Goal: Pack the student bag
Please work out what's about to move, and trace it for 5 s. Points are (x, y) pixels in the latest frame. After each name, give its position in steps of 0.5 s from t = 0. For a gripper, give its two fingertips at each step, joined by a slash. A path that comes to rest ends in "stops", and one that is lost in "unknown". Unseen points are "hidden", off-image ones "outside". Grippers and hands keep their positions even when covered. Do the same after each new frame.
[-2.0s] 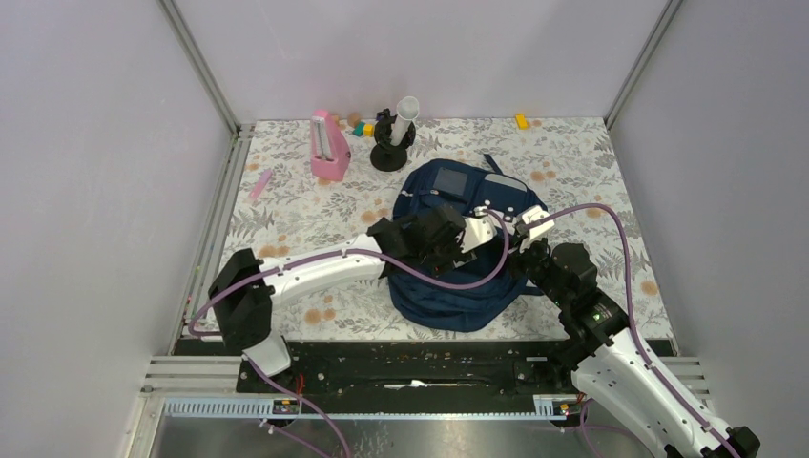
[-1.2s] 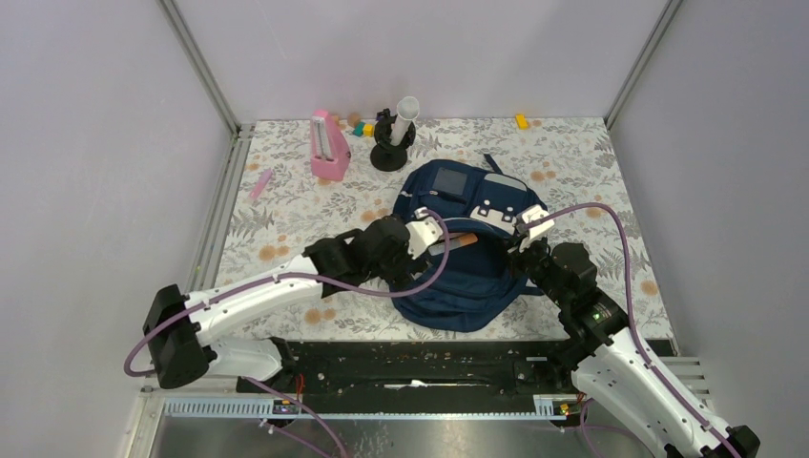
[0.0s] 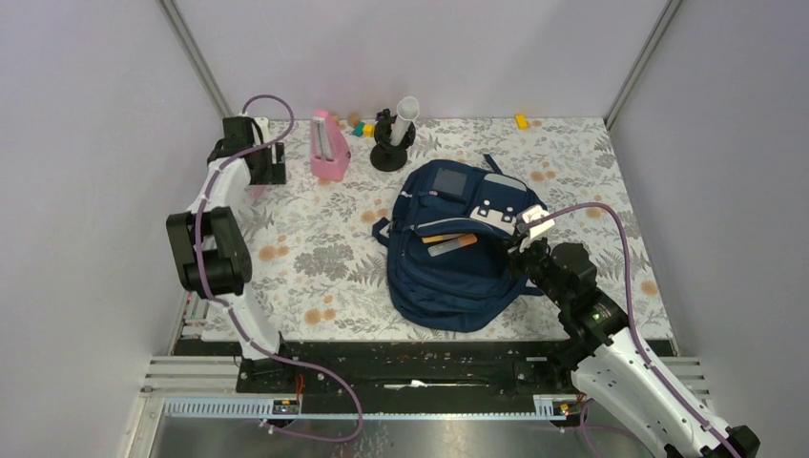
pink highlighter: (260, 185) (260, 185) (260, 185) hidden hidden hidden (350, 221) (381, 261) (425, 276) (460, 251) hidden
robot's left gripper: (255, 181)/(283, 180) (247, 189)/(273, 187) (248, 199)/(273, 196) (255, 198)/(265, 197) (259, 202)/(265, 201) (285, 205)/(291, 204) (346, 255)/(352, 254) (370, 294)/(375, 296) (408, 289)/(413, 295) (438, 255)/(441, 261) (436, 233)/(451, 261)

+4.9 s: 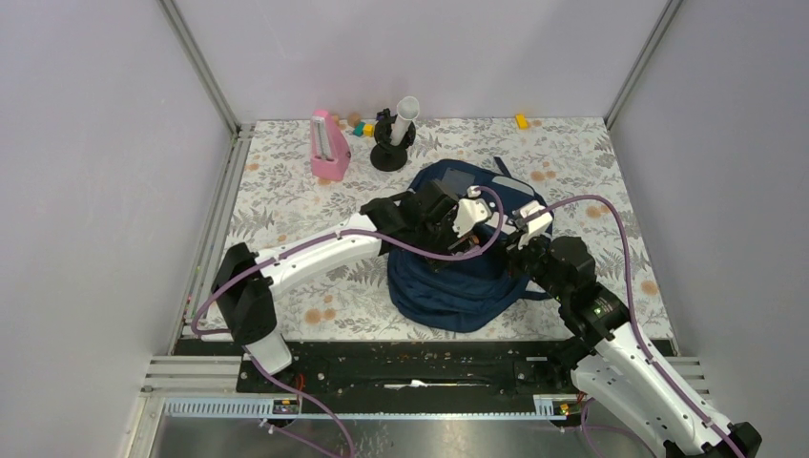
navy blue backpack: (465, 244) (466, 244) (466, 244) (466, 244) (459, 246) (450, 248) (439, 250) (430, 251) stops
pink highlighter: hidden (459, 252) (458, 252) (456, 255) (448, 258) (438, 263) (437, 267) (439, 269) hidden hidden hidden
grey marker with orange cap: (455, 244) (455, 244) (455, 244) (454, 245) (445, 249) (432, 254) (429, 261) hidden hidden hidden hidden
robot's left gripper: (436, 235)/(449, 259) (422, 231)/(439, 261) (404, 208)/(425, 240) (436, 226)/(445, 245) (430, 237)/(431, 238) (406, 247)/(407, 247) (404, 256)/(405, 257) (420, 273)/(427, 281) (386, 251)/(416, 272) (353, 268)/(380, 275) (374, 274)/(388, 281)
robot's right gripper: (494, 242)/(494, 242) (494, 243)/(494, 243) (493, 244)/(493, 244) (493, 248)/(493, 248) (493, 259)/(515, 253) (480, 280)/(499, 283) (477, 275)/(477, 275) (485, 261)/(490, 261) (498, 254)/(525, 256) (505, 259)/(532, 261) (506, 264)/(532, 263)

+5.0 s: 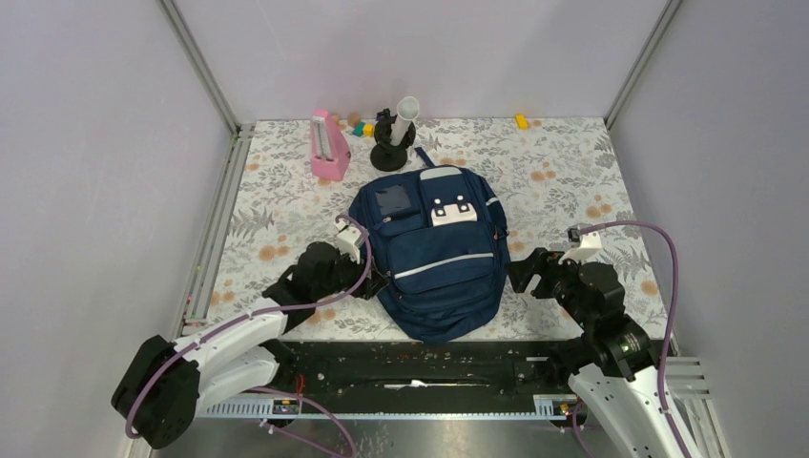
robot's left gripper: (376, 274)/(388, 280) (384, 278)/(390, 282) (389, 282)/(389, 282) (391, 290)/(392, 291) (396, 299)/(396, 299) (410, 313)/(410, 314) (422, 319)/(422, 320) (431, 324)/(432, 325) (448, 329)/(448, 330) (459, 327)/(459, 327) (467, 325)/(467, 325)
robot's right gripper: (506, 264)/(532, 263) (504, 264)/(531, 264) (505, 264)/(531, 264) (501, 267)/(525, 266) (493, 271)/(514, 271) (486, 274)/(504, 276) (485, 273)/(496, 276) (489, 270)/(489, 270) (491, 269)/(491, 269) (495, 265)/(495, 265) (493, 262)/(493, 262)

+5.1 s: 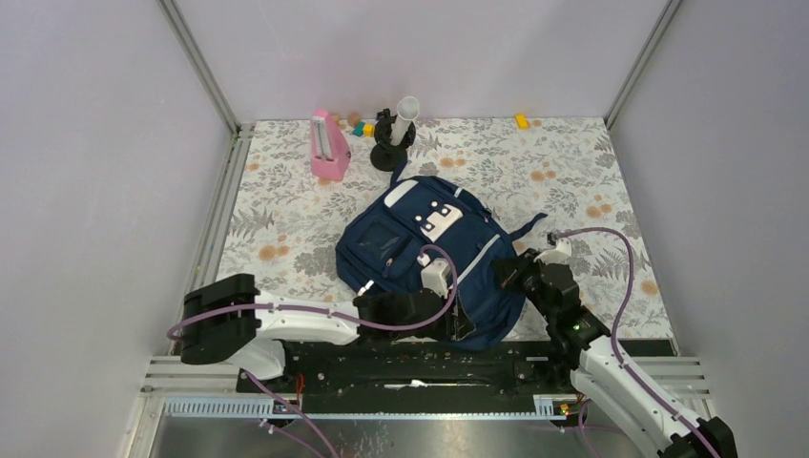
navy blue backpack: (431, 261) (431, 261) (431, 261) (431, 261) (431, 260) (431, 259) (431, 258) (427, 255) (420, 251) (412, 247) (406, 244)
robot's left gripper: (463, 322)/(474, 325) (418, 284)/(445, 284) (404, 276)/(428, 272) (414, 279)/(416, 279) (411, 275)/(412, 274) (409, 272)/(409, 272) (406, 270)/(407, 270) (398, 265)/(399, 265) (390, 261)/(391, 261) (380, 259)/(381, 259) (375, 256)/(375, 256)
robot's right gripper: (493, 262)/(494, 262) (488, 278)/(503, 277) (474, 296)/(487, 288) (462, 317)/(473, 308) (453, 319)/(465, 309) (449, 318)/(460, 310) (450, 314)/(455, 310) (460, 302)/(460, 302) (467, 286)/(467, 286) (471, 267)/(471, 267) (475, 248)/(475, 248)

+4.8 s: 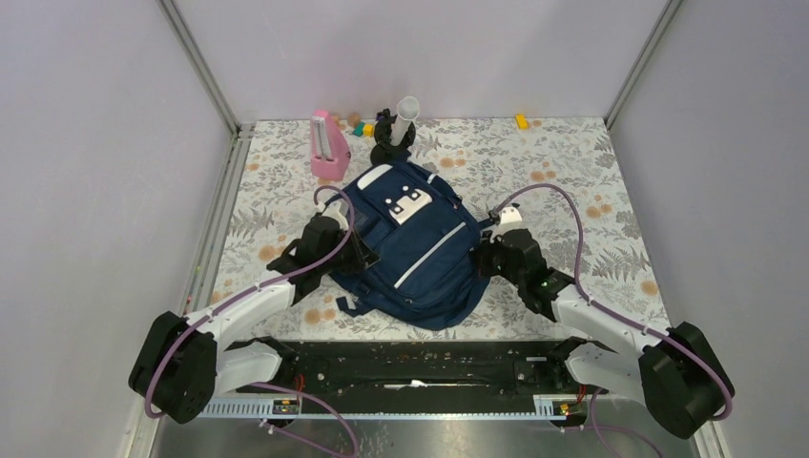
navy blue backpack: (407, 244) (405, 244) (403, 243) (401, 243) (400, 244) (391, 247) (373, 252) (359, 255) (348, 257) stops
robot's left gripper: (376, 257)/(376, 257) (355, 254)/(382, 254) (411, 247)/(439, 268) (434, 249)/(455, 273) (445, 261)/(445, 262) (428, 270)/(429, 270) (402, 277)/(403, 278) (394, 278)/(394, 278) (391, 276)/(392, 277) (377, 273)/(402, 291) (366, 254)/(400, 268)
robot's right gripper: (473, 253)/(473, 253) (475, 247)/(475, 247) (474, 248)/(474, 248) (473, 248)/(473, 248) (473, 248)/(473, 248) (469, 246)/(469, 246) (446, 246)/(446, 246) (427, 237)/(427, 237) (414, 230)/(414, 230) (414, 212)/(421, 202) (440, 206)/(453, 196)

